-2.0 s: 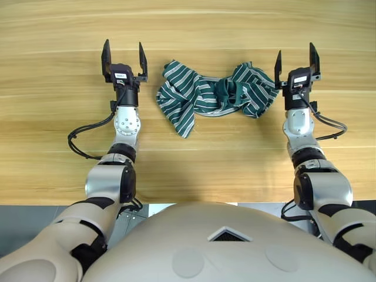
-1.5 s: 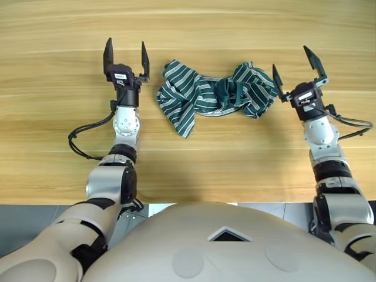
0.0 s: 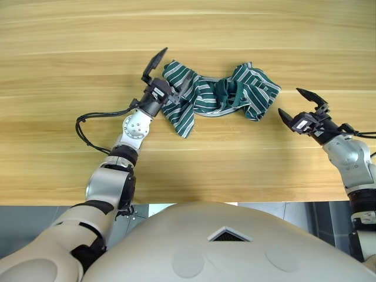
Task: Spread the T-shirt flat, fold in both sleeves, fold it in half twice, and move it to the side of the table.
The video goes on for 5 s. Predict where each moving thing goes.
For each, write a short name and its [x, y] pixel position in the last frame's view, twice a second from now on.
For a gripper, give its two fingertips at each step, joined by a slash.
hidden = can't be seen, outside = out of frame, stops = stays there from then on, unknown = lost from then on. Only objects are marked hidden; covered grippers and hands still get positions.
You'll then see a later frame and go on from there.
green striped T-shirt: [214, 95] [215, 93] [216, 92] [215, 92] [215, 90] [211, 81] [207, 82] stops
left gripper: [167, 48]/[192, 72] [177, 96]/[186, 123] [148, 82]/[166, 105] [120, 70]/[145, 87] [177, 78]/[193, 101] [159, 55]/[179, 80] [149, 60]/[170, 82] [148, 61]/[169, 82] [153, 60]/[173, 81] [155, 60]/[175, 81] [157, 60]/[176, 81]
right gripper: [278, 108]/[296, 88] [251, 109]/[269, 88] [238, 116]/[254, 96] [252, 108]/[271, 86] [257, 82]/[285, 63] [248, 102]/[269, 84] [226, 113]/[243, 95] [220, 114]/[236, 95] [223, 109]/[240, 90] [224, 108]/[243, 90] [225, 107]/[245, 89]

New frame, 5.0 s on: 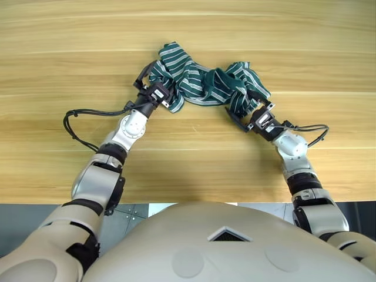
green striped T-shirt: [207, 82] [208, 83] [203, 82] [211, 84] [210, 83] [211, 84] [216, 83] [216, 82] [214, 82] [218, 80] [219, 81]
left gripper: [157, 60]/[176, 81] [157, 62]/[176, 83] [153, 62]/[173, 83] [157, 61]/[177, 81] [158, 62]/[177, 83] [160, 63]/[179, 84] [166, 65]/[184, 85] [163, 65]/[182, 84] [154, 64]/[175, 84] [163, 68]/[183, 92] [175, 67]/[187, 92]
right gripper: [225, 107]/[245, 89] [209, 122]/[222, 102] [202, 121]/[214, 99] [190, 134]/[200, 112] [214, 137]/[229, 118] [224, 119]/[243, 102] [229, 113]/[247, 96] [256, 105]/[263, 97] [259, 98]/[262, 96] [280, 73]/[284, 71] [280, 66]/[285, 64]

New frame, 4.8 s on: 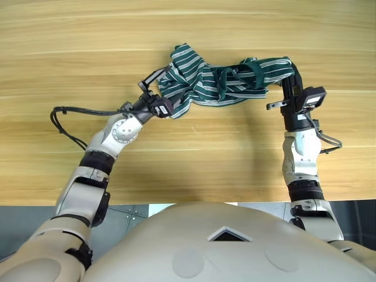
green striped T-shirt: [219, 80] [219, 81] [218, 81] [218, 81] [218, 81] [218, 81] [213, 81] [203, 82] [216, 29] [210, 14] [216, 86]
left gripper: [171, 66]/[185, 92] [182, 67]/[190, 90] [187, 63]/[193, 87] [188, 59]/[194, 87] [192, 66]/[197, 88] [195, 69]/[197, 80] [174, 65]/[176, 69] [114, 51]/[120, 52] outside [149, 46]/[152, 49] [145, 119]/[147, 123]
right gripper: [287, 64]/[292, 62] [270, 70]/[275, 67] [260, 72]/[263, 70] [258, 71]/[261, 69] [255, 70]/[259, 67] [253, 69]/[257, 66] [262, 67]/[266, 65] [286, 65]/[292, 63] outside [291, 0]/[296, 0] [266, 132]/[267, 128]

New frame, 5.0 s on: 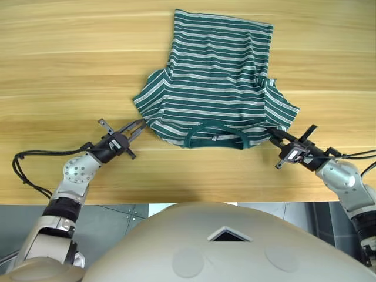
green striped T-shirt: [216, 86] [216, 89] [217, 90] [217, 91] [212, 96] [206, 104] stops
left gripper: [145, 119]/[147, 123] [135, 123]/[145, 133] [141, 93]/[149, 104] [146, 70]/[152, 82] [137, 77]/[144, 88] [112, 85]/[125, 95] [84, 73]/[103, 80] [123, 131]/[128, 141] [121, 117]/[126, 127] [123, 110]/[127, 120] [128, 112]/[130, 120]
right gripper: [266, 132]/[267, 128] [261, 155]/[271, 143] [270, 129]/[281, 118] [287, 96]/[302, 85] [325, 39]/[352, 28] [301, 24]/[322, 11] [268, 36]/[285, 23] [263, 36]/[278, 22] [268, 39]/[283, 25] [272, 42]/[287, 28] [273, 43]/[288, 30]

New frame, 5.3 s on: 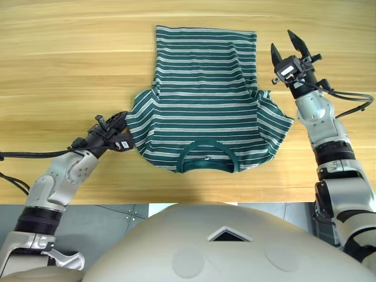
left gripper: [128, 112]/[129, 116] [132, 107]/[133, 110] [148, 108]/[150, 111] [169, 110]/[170, 112] [177, 114]/[184, 127] [170, 112]/[184, 134] [174, 105]/[190, 133] [172, 100]/[191, 129] [169, 97]/[189, 124] [166, 94]/[187, 123] [166, 93]/[186, 121]
right gripper: [273, 43]/[288, 30] [271, 44]/[287, 31] [270, 46]/[286, 33] [270, 48]/[286, 36] [272, 47]/[287, 34] [287, 123]/[297, 112] [288, 135]/[295, 124] [289, 119]/[293, 109] [285, 112]/[288, 110] [272, 108]/[275, 106] [253, 116]/[257, 110]

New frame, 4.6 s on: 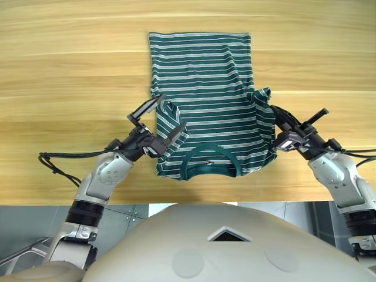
left gripper: [165, 94]/[186, 122] [166, 93]/[186, 121] [152, 103]/[169, 129] [134, 125]/[143, 150] [167, 145]/[169, 172] [168, 157]/[168, 170] [163, 158]/[163, 162] [162, 151]/[162, 153] [164, 147]/[163, 150] [165, 145]/[164, 148] [165, 156]/[164, 159]
right gripper: [270, 107]/[272, 105] [249, 118]/[254, 112] [255, 103]/[268, 89] [285, 67]/[311, 44] [293, 68]/[316, 47] [293, 70]/[315, 49] [280, 122]/[291, 106] [276, 152]/[280, 137] [267, 157]/[267, 142] [264, 153]/[264, 146] [266, 153]/[267, 150]

